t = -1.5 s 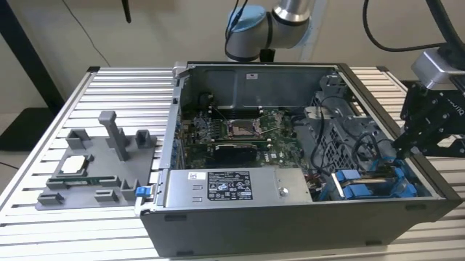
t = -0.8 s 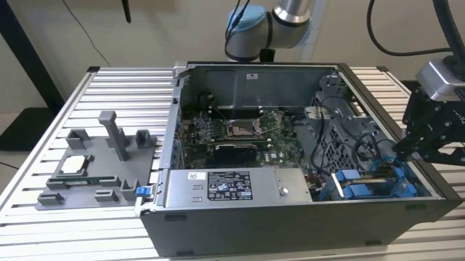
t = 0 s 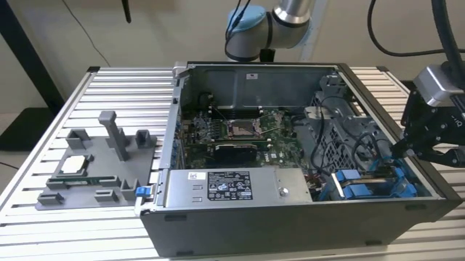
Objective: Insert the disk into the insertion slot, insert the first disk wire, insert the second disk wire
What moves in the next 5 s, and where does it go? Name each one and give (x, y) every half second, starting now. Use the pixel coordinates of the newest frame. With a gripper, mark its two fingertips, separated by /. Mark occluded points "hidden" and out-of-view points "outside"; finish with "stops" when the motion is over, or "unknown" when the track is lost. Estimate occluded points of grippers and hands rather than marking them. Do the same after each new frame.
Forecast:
gripper: (398, 152)/(398, 152) (398, 153)/(398, 153) (401, 146)/(401, 146) (401, 137)/(401, 137) (393, 133)/(393, 133) (388, 105)/(411, 154) (393, 107)/(417, 156) (405, 139)/(405, 139) (411, 144)/(411, 144) (408, 121)/(436, 169) (407, 126)/(435, 174)

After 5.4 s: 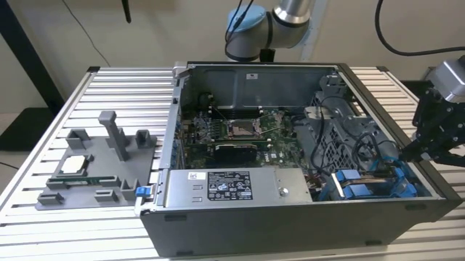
black disk cable: (375, 150) (375, 151) (375, 151) (375, 151) (374, 148) (373, 144) (370, 142) (365, 142) (364, 143) stops
gripper: (405, 129)/(431, 176) (403, 130)/(429, 177) (402, 131)/(428, 178) (408, 156)/(408, 156) (407, 152)/(407, 152) (402, 145)/(402, 145) (395, 141)/(395, 141) (381, 141)/(381, 141) (371, 144)/(371, 144) (372, 146)/(372, 146) (374, 151)/(374, 151)

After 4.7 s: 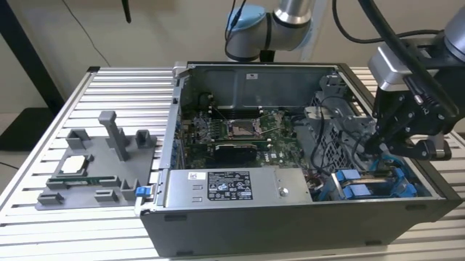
gripper: (373, 148)/(373, 148) (376, 154)/(376, 154) (380, 161)/(380, 161) (379, 163)/(379, 163) (376, 163)/(376, 163) (375, 161)/(375, 161) (376, 163)/(376, 163) (377, 164)/(377, 164) stops

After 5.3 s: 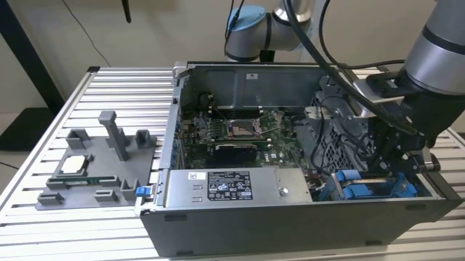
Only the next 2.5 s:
gripper: (376, 168)/(376, 168) (374, 168)/(376, 170) (370, 138)/(399, 181) (376, 128)/(407, 172) (382, 118)/(416, 162) (384, 115)/(419, 159)

